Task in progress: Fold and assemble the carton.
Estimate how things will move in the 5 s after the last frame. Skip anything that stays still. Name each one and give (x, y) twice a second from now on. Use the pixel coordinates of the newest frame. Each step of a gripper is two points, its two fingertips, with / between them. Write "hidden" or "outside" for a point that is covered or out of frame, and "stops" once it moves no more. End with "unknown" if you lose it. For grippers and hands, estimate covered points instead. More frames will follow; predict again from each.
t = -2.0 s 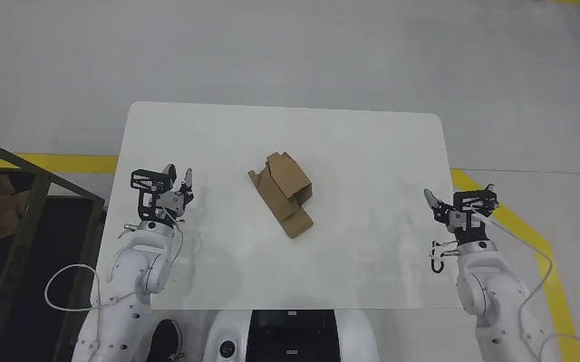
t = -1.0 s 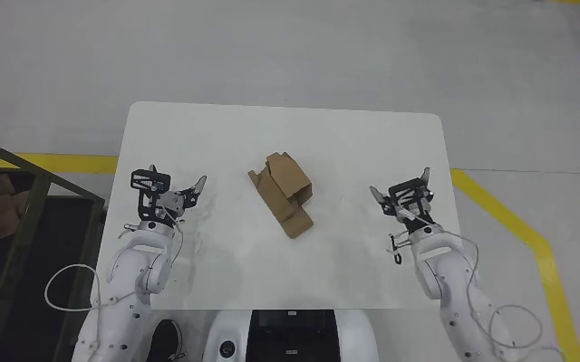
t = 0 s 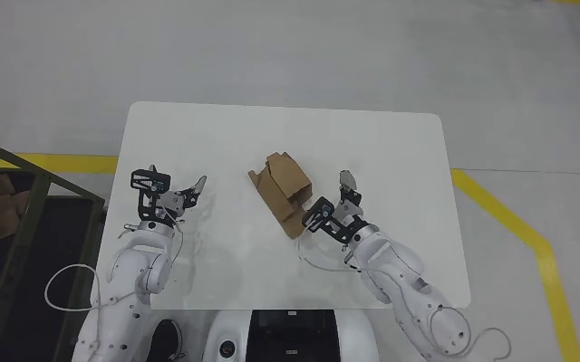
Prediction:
robot's right gripper: (306, 213)/(342, 172) (305, 214)/(339, 173) (297, 209)/(330, 168) (296, 203)/(320, 159) (298, 200)/(317, 158) (295, 198)/(310, 157) (296, 186)/(302, 165) (297, 176)/(297, 176) (295, 191)/(304, 165) (293, 189)/(306, 156) (286, 193)/(302, 153)

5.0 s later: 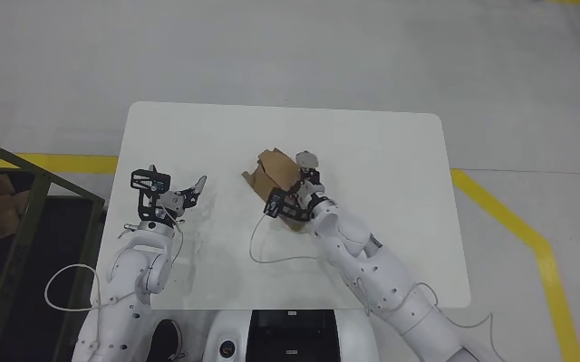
brown cardboard carton: (281, 186) (277, 187) (285, 187) (299, 195) (304, 204) (300, 207) (298, 210) (297, 212) (299, 215) stops
robot's left gripper: (153, 168)/(209, 179) (153, 168)/(209, 179) (153, 168)/(209, 179) (154, 168)/(210, 180) (198, 179)/(249, 200) (212, 181)/(263, 206) (215, 181)/(266, 206) (210, 180)/(261, 205) (218, 183)/(267, 210) (224, 184)/(272, 213) (205, 180)/(255, 208)
robot's right gripper: (286, 193)/(302, 153) (287, 173)/(290, 167) (294, 169)/(294, 169) (308, 176)/(308, 175) (303, 190)/(303, 189) (295, 191)/(295, 191) (295, 191)/(295, 191) (292, 200)/(292, 199) stops

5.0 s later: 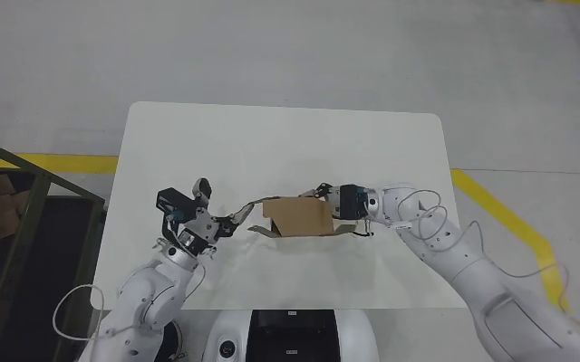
robot's left gripper: (205, 180)/(255, 208) (216, 183)/(265, 217) (225, 184)/(274, 219) (232, 185)/(280, 222) (232, 185)/(280, 223) (233, 184)/(281, 221) (214, 183)/(264, 217) (205, 186)/(254, 222) (213, 187)/(263, 224) (218, 186)/(268, 222) (231, 189)/(280, 227)
robot's right gripper: (293, 201)/(293, 201) (293, 202)/(293, 201) (291, 203)/(291, 203) (289, 205)/(289, 204) (289, 205)/(289, 204) (289, 204)/(289, 203) (292, 201)/(292, 201) (296, 191)/(296, 190) (292, 189)/(292, 188) (288, 196)/(288, 196) (288, 195)/(288, 194)

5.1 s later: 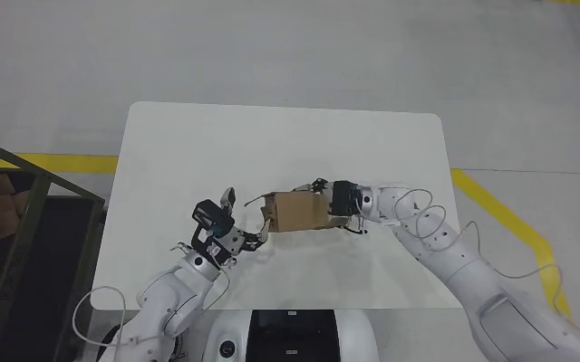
robot's left gripper: (232, 189)/(280, 226) (221, 188)/(270, 225) (223, 192)/(270, 232) (235, 195)/(262, 217) (241, 196)/(261, 213) (245, 193)/(263, 210) (240, 193)/(259, 210) (246, 195)/(264, 214) (230, 185)/(258, 237) (220, 184)/(242, 249) (225, 186)/(246, 250)

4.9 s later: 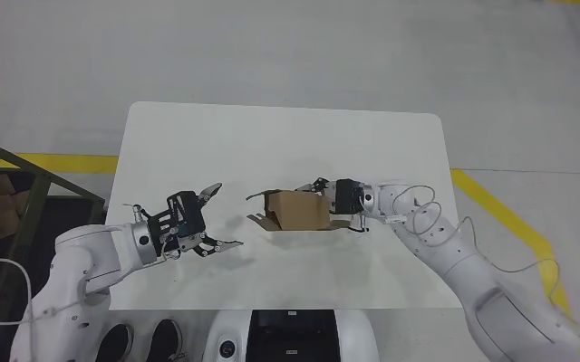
robot's left gripper: (220, 184)/(242, 249) (234, 178)/(252, 240) (242, 177)/(257, 241) (245, 176)/(259, 237) (251, 181)/(263, 229) (250, 177)/(264, 227) (258, 188)/(266, 213) (257, 189)/(264, 214) (231, 166)/(248, 228) (241, 166)/(259, 228) (251, 178)/(262, 217)

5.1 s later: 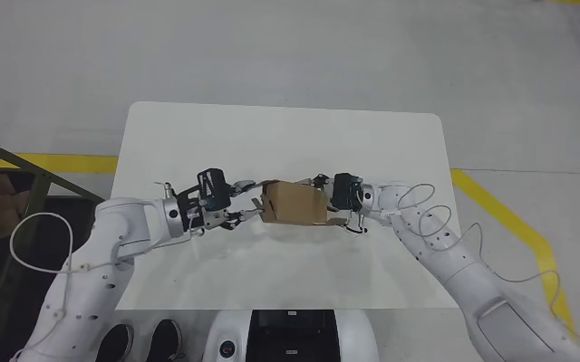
robot's left gripper: (254, 182)/(263, 215) (258, 187)/(266, 218) (264, 196)/(267, 209) (267, 188)/(273, 217) (269, 186)/(276, 213) (272, 190)/(279, 219) (274, 188)/(281, 215) (263, 185)/(271, 216) (257, 180)/(266, 212) (252, 179)/(262, 214) (261, 181)/(271, 213)

